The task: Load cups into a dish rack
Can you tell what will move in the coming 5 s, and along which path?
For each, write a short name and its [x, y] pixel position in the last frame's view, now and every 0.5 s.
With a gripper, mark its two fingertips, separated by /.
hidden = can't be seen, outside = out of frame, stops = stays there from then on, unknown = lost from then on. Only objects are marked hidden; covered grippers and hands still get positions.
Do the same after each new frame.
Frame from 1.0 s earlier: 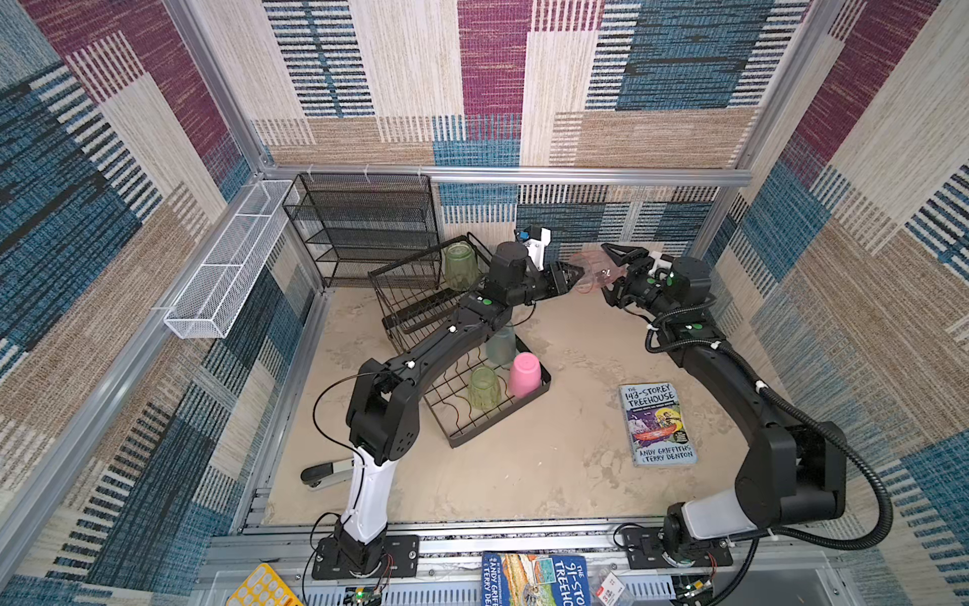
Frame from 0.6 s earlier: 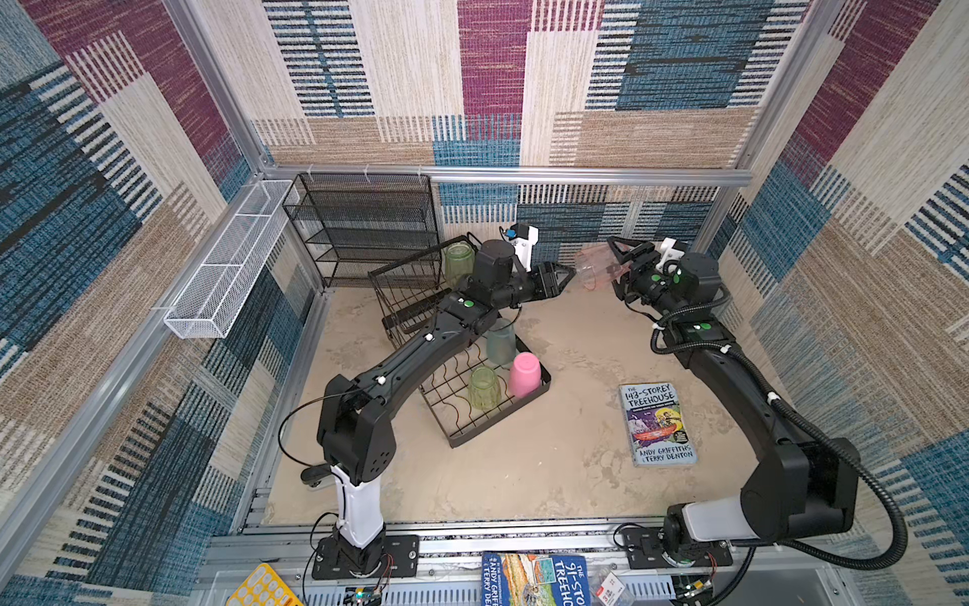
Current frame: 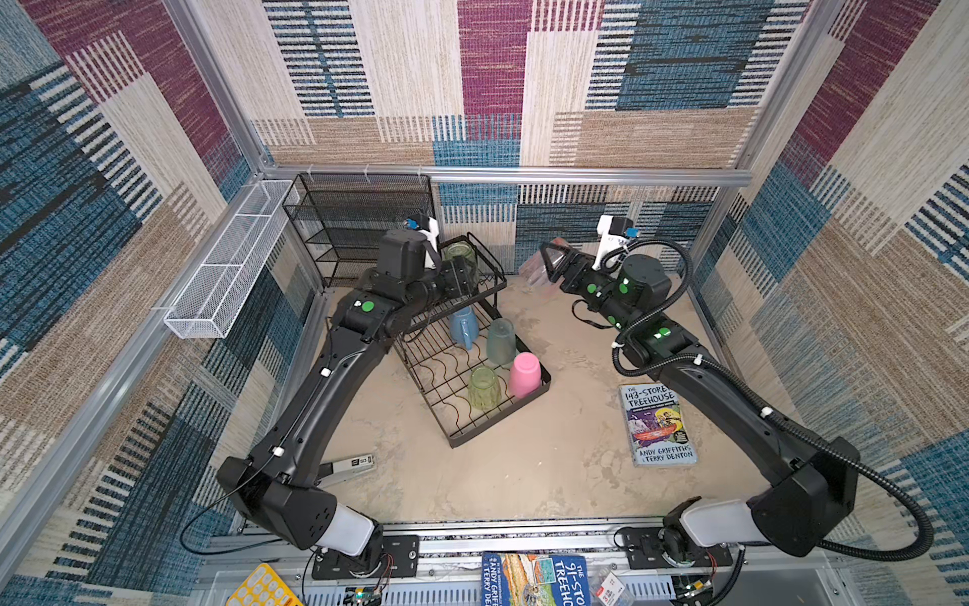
translucent pink cup: [544, 264] [509, 308] [468, 335] [444, 353] [439, 361] [439, 363] [439, 364] hidden hidden hidden [439, 364]
robot's left gripper: [446, 273]/[475, 267] [355, 307]/[385, 292] [337, 331]/[365, 313] [332, 336]/[358, 318] stops
robot's right gripper: [544, 244]/[564, 250] [488, 301]/[514, 293] [447, 335]/[473, 319] [427, 352]/[452, 335] [423, 346]/[450, 334] [423, 350]/[450, 340] [420, 348]/[447, 340] [422, 353]/[449, 345] [421, 356]/[451, 347] [417, 356]/[453, 344] [417, 349]/[455, 337]

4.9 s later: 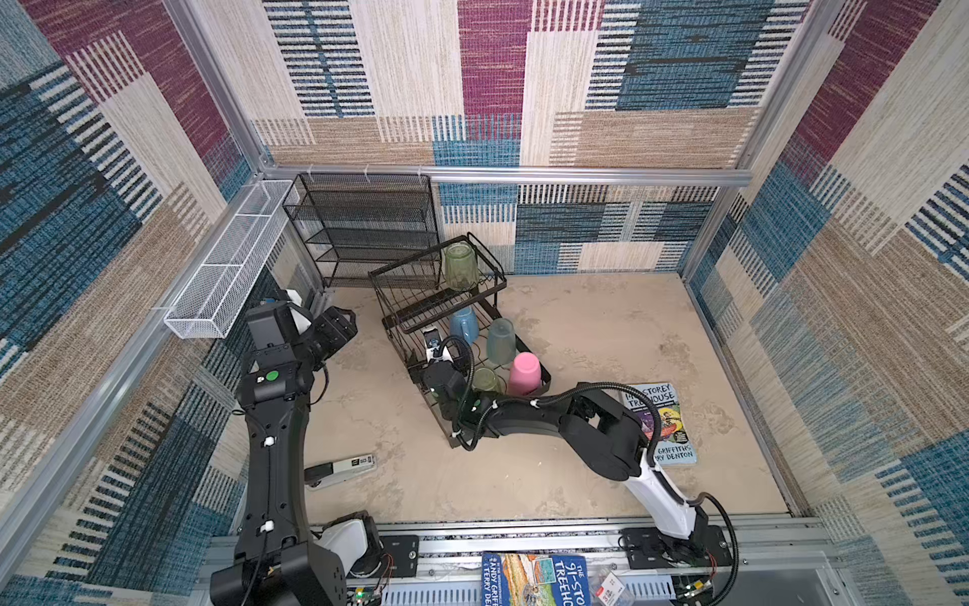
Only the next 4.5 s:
robot's left gripper: [330, 334]/[353, 313] [325, 340]/[355, 313] [334, 342]/[372, 322] [323, 361]/[368, 345] [320, 385]/[361, 366] [335, 389]/[374, 374] [347, 375]/[384, 364] [355, 374]/[392, 367] [361, 364]/[398, 360] [360, 365]/[398, 360]
robot's right gripper: [416, 350]/[453, 338] [435, 345]/[476, 332] [535, 318]/[580, 308] [622, 318]/[668, 322] [636, 347]/[679, 354] [634, 354]/[675, 362] [641, 350]/[681, 358] [637, 354]/[676, 360] [629, 349]/[667, 351] [626, 351]/[665, 352]

